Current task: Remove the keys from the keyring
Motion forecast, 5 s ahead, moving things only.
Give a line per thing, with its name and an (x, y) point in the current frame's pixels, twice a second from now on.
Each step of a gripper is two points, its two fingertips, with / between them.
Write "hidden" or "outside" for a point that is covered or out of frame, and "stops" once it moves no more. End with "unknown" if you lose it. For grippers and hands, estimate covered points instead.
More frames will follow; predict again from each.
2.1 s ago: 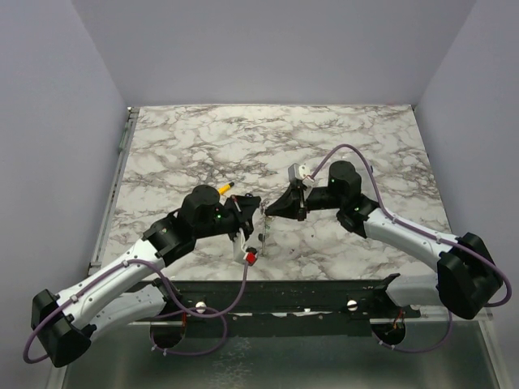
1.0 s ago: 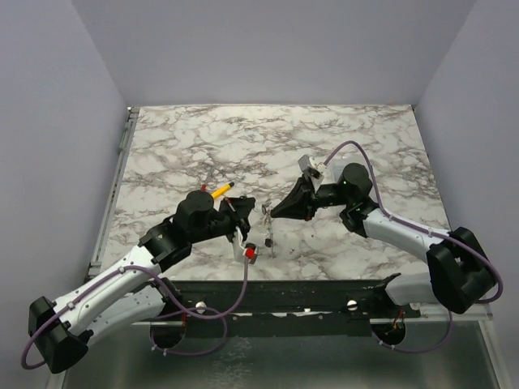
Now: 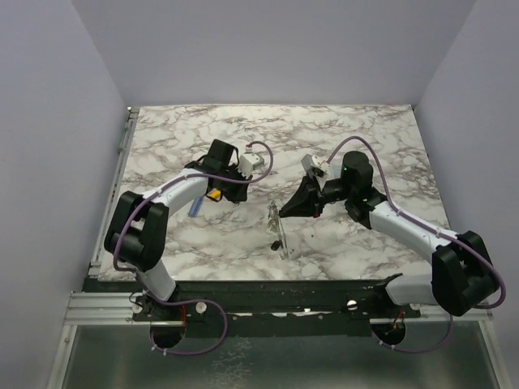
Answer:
flat metal keyring plate: (281, 233) (281, 232) (280, 232) (279, 228) (274, 217) (273, 213) (272, 213) (272, 215) (278, 214) (284, 213) (275, 210)
key with black-framed white tag: (272, 214) (274, 214) (275, 213) (273, 209) (272, 200) (275, 199) (275, 199) (275, 199) (273, 196) (270, 192) hidden
key with solid black tag: (276, 245) (279, 243) (279, 246) (276, 239) (272, 228) (272, 227) (274, 228) (274, 229) (277, 231) (273, 225) (264, 220)
key with green tag: (275, 224) (276, 224) (277, 226) (275, 221) (272, 212) (274, 211) (275, 211) (276, 214) (277, 214) (272, 213) (264, 217)
key with yellow tag: (273, 220) (275, 221) (276, 222) (275, 217) (272, 207) (276, 204) (277, 205) (278, 207) (276, 207) (271, 209) (265, 214)
robot's left gripper: (246, 198)/(246, 199) (245, 198)/(246, 198) (242, 184)/(255, 192) (250, 200)/(258, 214) (255, 194)/(264, 207) (263, 183)/(273, 195) (268, 182)/(276, 190) (272, 182)/(278, 190) (276, 190)/(276, 190) (266, 187)/(266, 187) (270, 197)/(270, 198)
robot's right gripper: (279, 213)/(279, 213) (281, 215)/(280, 215) (282, 214)/(281, 213) (279, 209)/(279, 208) (276, 196)/(276, 195) (276, 191)/(276, 191) (276, 191)/(276, 191) (276, 193)/(276, 193) (276, 195)/(276, 195) (284, 197)/(284, 196) (290, 210)/(290, 202)

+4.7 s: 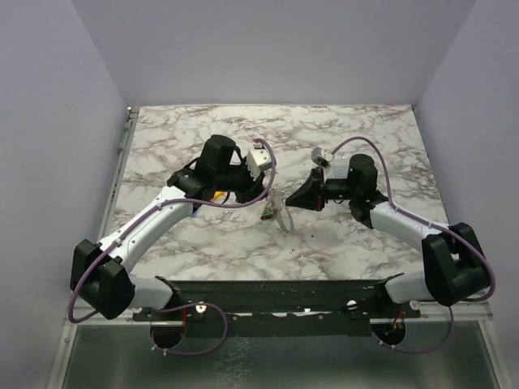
flat metal keyring plate: (281, 212) (270, 209) (274, 210) (276, 209) (276, 209) (282, 213) (280, 213) (279, 213) (274, 210) (273, 208) (270, 208)
key with green tag: (267, 213) (263, 220) (263, 220) (265, 221) (267, 224) (263, 224) stops
key with yellow tag: (268, 210) (263, 217) (262, 217) (265, 220) (269, 226) (264, 227) (261, 224) (262, 227) (260, 223) (255, 219) (260, 225)
robot's left gripper: (267, 193)/(267, 193) (271, 197)/(271, 197) (274, 197)/(274, 198) (276, 198)/(276, 199) (277, 199)/(277, 199) (278, 200)/(278, 201) (278, 201)/(278, 202) (278, 201)/(278, 201) (271, 198)/(271, 199) (266, 200)/(266, 201) (273, 196)/(273, 196)
robot's right gripper: (286, 202)/(286, 200) (291, 212)/(290, 199) (287, 206)/(287, 195) (279, 204)/(280, 199) (279, 202)/(280, 196) (283, 206)/(283, 198) (280, 206)/(280, 198) (279, 202)/(279, 199) (280, 198)/(281, 198) (280, 203)/(282, 195) (275, 206)/(277, 195)

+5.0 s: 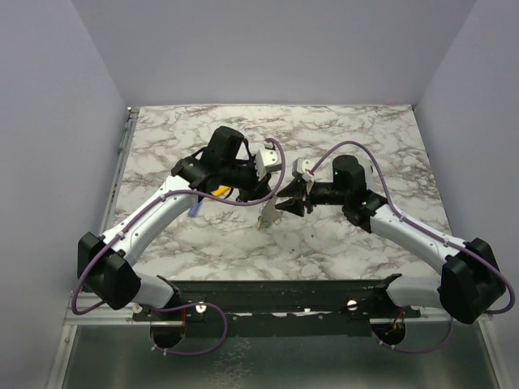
flat metal keyring plate: (270, 208) (273, 209) (274, 205) (274, 204) (275, 208) (279, 210) (281, 212) (270, 220) (274, 217) (272, 210) (269, 204)
key with black-framed white tag: hidden hidden (260, 199) (260, 200) (260, 203) (262, 206) (264, 209) (264, 208) (261, 207) hidden hidden
key with solid black tag: (261, 221) (266, 226) (264, 216) (266, 213) (270, 218) (273, 218) (277, 219) (258, 239) (266, 234) (266, 229) (264, 221)
key with green tag: (259, 224) (261, 226) (261, 217) (260, 213) (263, 218) (276, 220) (282, 222) (254, 242) (261, 236) (264, 231) (264, 224)
key with yellow tag: (259, 225) (261, 225) (260, 217) (259, 213) (262, 217) (272, 220) (276, 222) (257, 236) (264, 232) (265, 230) (264, 225)
robot's left gripper: (273, 195)/(273, 196) (276, 198)/(276, 199) (266, 193)/(266, 193) (266, 197)/(266, 197) (266, 200)/(266, 200) (269, 203)/(269, 203) (269, 205)/(269, 205) (269, 204)/(269, 204) (266, 203)/(266, 204) (268, 202)/(269, 202) (267, 181)/(267, 181)
robot's right gripper: (275, 206)/(277, 195) (275, 199)/(275, 197) (276, 194)/(277, 193) (276, 197)/(276, 196) (273, 199)/(273, 198) (274, 199)/(274, 198) (274, 205)/(274, 204) (274, 209)/(274, 208) (274, 206)/(274, 206) (273, 210)/(273, 204) (291, 197)/(291, 178)

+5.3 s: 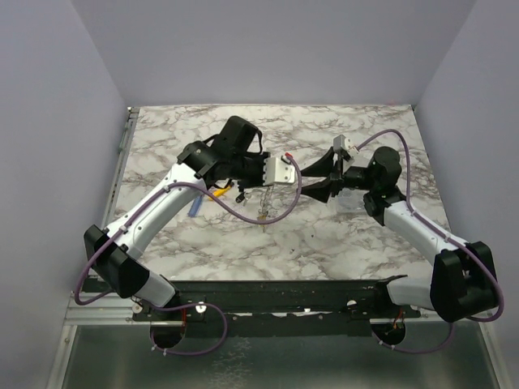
flat metal keyring plate: (267, 201) (295, 213) (275, 218) (284, 220) (280, 225) (279, 225) (282, 224) (277, 221) stops
key with black-framed white tag: hidden (281, 197) (272, 188) (276, 190) (277, 192) (276, 194) (272, 195) (267, 196) stops
key with solid black tag: (263, 214) hidden (280, 243) (280, 247) (280, 246) (285, 224) (292, 226) (284, 231) (277, 235) (280, 240) (276, 243)
key with green tag: (263, 217) hidden hidden hidden hidden hidden (292, 226) (285, 223) hidden (288, 226) hidden
key with yellow tag: (263, 219) hidden hidden hidden hidden hidden (294, 226) hidden hidden (286, 224) hidden
robot's left gripper: (267, 182)/(267, 183) (276, 188)/(276, 189) (277, 194)/(277, 194) (280, 198)/(279, 198) (282, 200)/(281, 200) (281, 201)/(280, 201) (276, 201)/(276, 202) (271, 203)/(271, 203) (270, 203)/(270, 203) (274, 205)/(274, 205) (275, 206)/(275, 206)
robot's right gripper: (298, 190)/(299, 173) (298, 190)/(300, 175) (298, 196)/(298, 182) (292, 204)/(292, 190) (281, 214)/(280, 202) (281, 207)/(281, 206) (282, 205)/(282, 205) (284, 204)/(284, 203) (287, 213)/(286, 197) (278, 221)/(277, 205) (276, 211)/(276, 210)

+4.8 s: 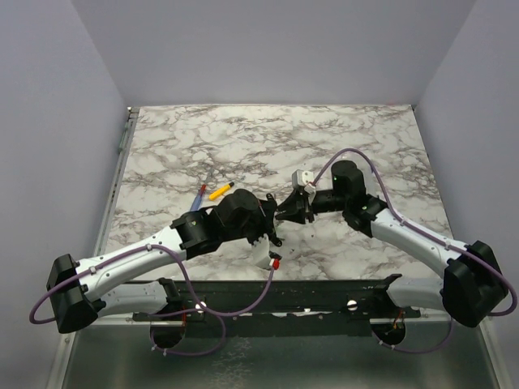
flat metal keyring plate: (273, 224) (274, 223) (274, 223) (274, 228) (278, 229) (276, 229) (278, 229) (280, 226) (282, 221) stops
key with black-framed white tag: (271, 199) (266, 199) (265, 200) (270, 199) (273, 200) (268, 202) (251, 208) hidden (234, 218) (237, 219) (240, 219)
key with solid black tag: (277, 241) (275, 243) (271, 241) (273, 257) (276, 258) (276, 252) (268, 237) (269, 236) (273, 230) (275, 227) (276, 226)
key with green tag: hidden (278, 233) (280, 233) hidden hidden hidden (275, 224) hidden (281, 211) stops
key with yellow tag: hidden (280, 227) (282, 226) hidden hidden hidden (276, 220) hidden (282, 208) stops
robot's left gripper: (275, 206)/(275, 206) (268, 206)/(268, 206) (268, 206)/(267, 207) (274, 208)/(274, 208) (278, 209)/(278, 209) (273, 206)/(272, 206) (253, 218)/(253, 218) (235, 209)/(235, 210) (234, 215)/(234, 215) (243, 215)/(243, 215) (240, 207)/(248, 214)
robot's right gripper: (276, 217)/(275, 209) (278, 207)/(278, 207) (279, 213)/(279, 203) (279, 219)/(279, 204) (279, 216)/(279, 210) (279, 212)/(279, 211) (280, 208)/(280, 207) (282, 203)/(282, 203) (286, 197)/(287, 197) (288, 195)/(289, 194) (288, 193)/(288, 192)

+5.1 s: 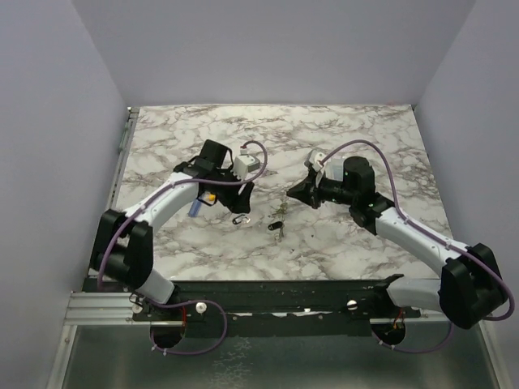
flat metal keyring plate: (283, 216) (283, 211) (283, 210) (284, 209) hidden (294, 192) (287, 241) (298, 275) (292, 232) (293, 217) (291, 219)
key with solid black tag: (276, 226) (278, 220) hidden hidden hidden (281, 204) (278, 254) (286, 290) (274, 258) (281, 242) (276, 242)
key with green tag: (281, 209) (281, 203) (283, 202) hidden hidden (299, 198) (304, 256) (306, 300) (294, 255) (296, 247) (297, 244)
key with yellow tag: (284, 206) (283, 200) (284, 199) hidden (289, 197) (306, 195) (313, 249) (314, 300) (305, 255) (305, 246) (311, 242)
robot's left gripper: (241, 201)/(250, 211) (266, 210)/(277, 228) (275, 214)/(292, 230) (277, 208)/(279, 209) (277, 196)/(277, 196) (288, 188)/(288, 188) (288, 238)/(288, 239) (299, 273)/(299, 273) (294, 229)/(294, 230) (294, 214)/(294, 214) (295, 181)/(293, 192)
robot's right gripper: (288, 191)/(288, 191) (289, 185)/(289, 184) (289, 183)/(290, 183) (290, 182)/(290, 182) (300, 172)/(314, 165) (316, 150)/(337, 138) (318, 150)/(339, 136) (317, 154)/(337, 140) (320, 151)/(341, 138) (322, 150)/(344, 138) (323, 151)/(346, 140)

